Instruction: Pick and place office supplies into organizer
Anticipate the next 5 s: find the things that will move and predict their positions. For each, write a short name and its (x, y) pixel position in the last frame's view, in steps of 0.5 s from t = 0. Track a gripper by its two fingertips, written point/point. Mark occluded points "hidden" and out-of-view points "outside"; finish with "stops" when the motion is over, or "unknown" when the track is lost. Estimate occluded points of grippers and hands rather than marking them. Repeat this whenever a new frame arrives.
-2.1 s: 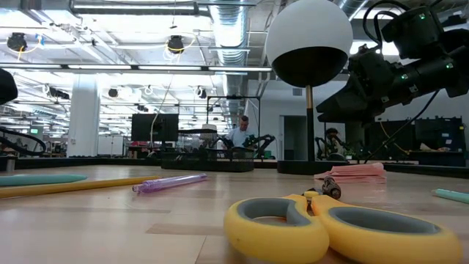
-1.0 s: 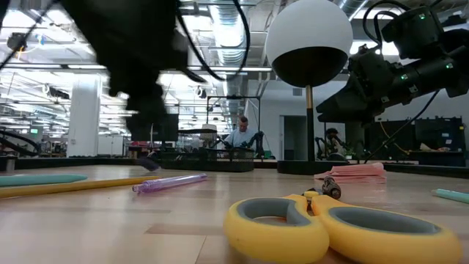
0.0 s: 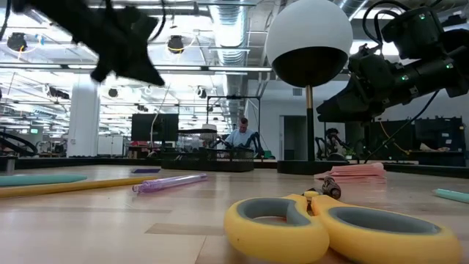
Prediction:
black mesh desk organizer: (207, 153) (207, 153) (207, 153) (207, 153) (207, 153) (207, 153) (211, 153) (219, 153) (224, 153) stops
robot's left gripper: (165, 88)/(165, 88) (149, 126)/(153, 124) (142, 155)/(151, 155) (144, 179)/(155, 182) (148, 179)/(151, 179) (183, 144)/(186, 143) (198, 153)/(201, 153) (206, 151)/(213, 153) (213, 154)/(222, 157) (222, 122)/(231, 123) (198, 40)/(206, 38)
robot's right gripper: (317, 112)/(317, 120) (316, 112)/(317, 119) (316, 112)/(317, 119) (316, 112)/(317, 119) (316, 112)/(317, 119) (316, 111)/(317, 118) (316, 112)/(317, 119) (318, 117)/(319, 124) (318, 118)/(320, 124) (342, 138)/(335, 143) (362, 141)/(351, 142)

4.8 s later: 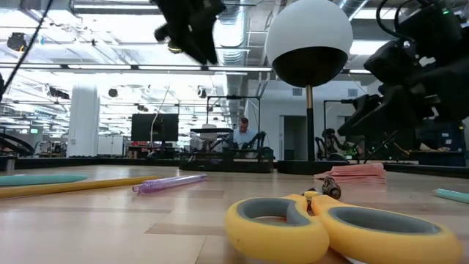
pink sticky note pad: (353, 173) (353, 173) (353, 173) (350, 173) (325, 160) (291, 150) (255, 140) hidden hidden hidden (247, 164)
robot's left gripper: (207, 66)/(215, 65) (193, 29)/(201, 27) (191, 29)/(199, 28) (185, 33)/(192, 33) (179, 24)/(185, 23) (178, 24)/(185, 23) (178, 23)/(184, 23) (174, 27)/(180, 26) (170, 27)/(176, 25) stops
robot's right gripper: (350, 134)/(339, 134) (360, 158)/(351, 156) (347, 192)/(335, 180) (337, 192)/(332, 186) (309, 156)/(309, 156) (253, 90)/(253, 90) (238, 122)/(238, 122) (226, 142)/(227, 141) (233, 152)/(238, 147) (226, 162)/(230, 158) (222, 152)/(226, 149)

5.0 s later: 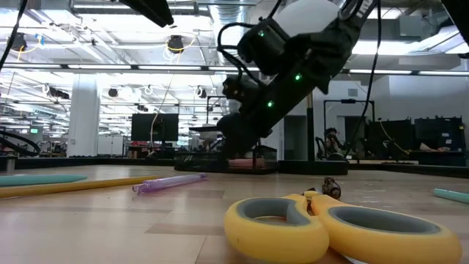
teal pen: (38, 180) (38, 180) (38, 180) (31, 181) (23, 182) (15, 184) (22, 183) (29, 181) (35, 177) (40, 173) (57, 161)
robot's left gripper: (166, 28)/(172, 26) (159, 33)/(165, 29) (121, 58)/(127, 58) (62, 129)/(67, 122) (62, 163)/(69, 158) outside (23, 185)/(21, 187) (26, 193)/(27, 194) (29, 198)/(30, 199) (56, 182)/(57, 182) (123, 150)/(124, 150)
robot's right gripper: (222, 152)/(226, 149) (243, 100)/(246, 100) (298, 50)/(298, 53) (320, 63)/(318, 68) (315, 47)/(313, 51) (310, 33)/(308, 38) (311, 31)/(309, 36) (314, 28)/(312, 33) (318, 25)/(315, 31) (316, 27)/(313, 32) (312, 28)/(310, 33)

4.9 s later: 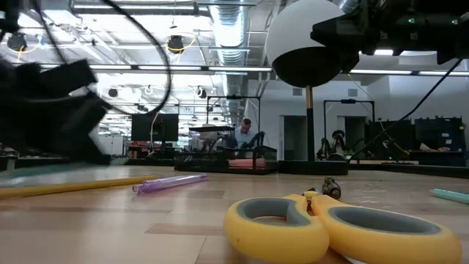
teal pen: (44, 170) (109, 124) (167, 89) (202, 99) (195, 101) (189, 107) (195, 113) (201, 130) (198, 141) stops
robot's left gripper: (106, 163)/(107, 163) (158, 103)/(160, 103) (178, 74)/(179, 74) (218, 101)/(219, 101) (213, 104)/(213, 104) (209, 127)/(209, 128) (204, 131)/(203, 132) (213, 137)/(211, 138) (192, 123)/(191, 124) (186, 56)/(191, 57) (160, 83)/(170, 80)
robot's right gripper: (312, 29)/(310, 34) (312, 24)/(310, 29) (310, 28)/(308, 33) (310, 31)/(308, 36) (310, 42)/(308, 47) (310, 43)/(308, 49) (310, 46)/(308, 51) (310, 54)/(309, 59) (310, 55)/(309, 59) (312, 64)/(311, 68) (311, 20)/(309, 25)

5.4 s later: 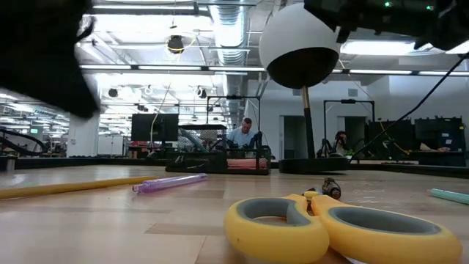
yellow pencil: (75, 186) (75, 186) (75, 186) (76, 186) (78, 186) hidden (162, 68) (185, 93) (190, 122) (192, 136) (192, 136)
robot's left gripper: (92, 119)/(104, 113) (0, 192)/(17, 194) (9, 196)/(25, 200) (11, 207)/(27, 211) (57, 187)/(57, 188) (105, 77)/(105, 78) (147, 59)/(147, 59) (172, 82)/(172, 82) (178, 110)/(177, 110) (188, 119)/(186, 120) (179, 114)/(178, 116)
robot's right gripper: (304, 0)/(303, 4) (290, 4)/(290, 9) outside outside outside outside outside outside outside/(291, 0) outside/(291, 2) outside/(292, 6)

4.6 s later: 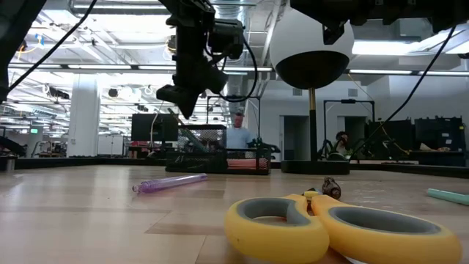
translucent purple pen: (169, 183) (169, 183) (169, 183) (169, 183) (169, 183) (166, 182) (152, 180) stops
robot's left gripper: (189, 117)/(187, 119) (182, 109)/(181, 110) (190, 58)/(192, 58) (166, 120)/(170, 120) (170, 150)/(184, 145) (145, 197)/(156, 201) (132, 183)/(139, 193) (115, 193)/(125, 199) (123, 189)/(135, 195) (124, 187)/(136, 191) (123, 193)/(134, 197)
robot's right gripper: outside/(292, 2) (295, 3)/(292, 9) (302, 4)/(298, 10) outside (286, 2)/(284, 7) (285, 4)/(283, 10) (293, 2)/(290, 9) outside/(298, 1) outside/(286, 0) outside outside

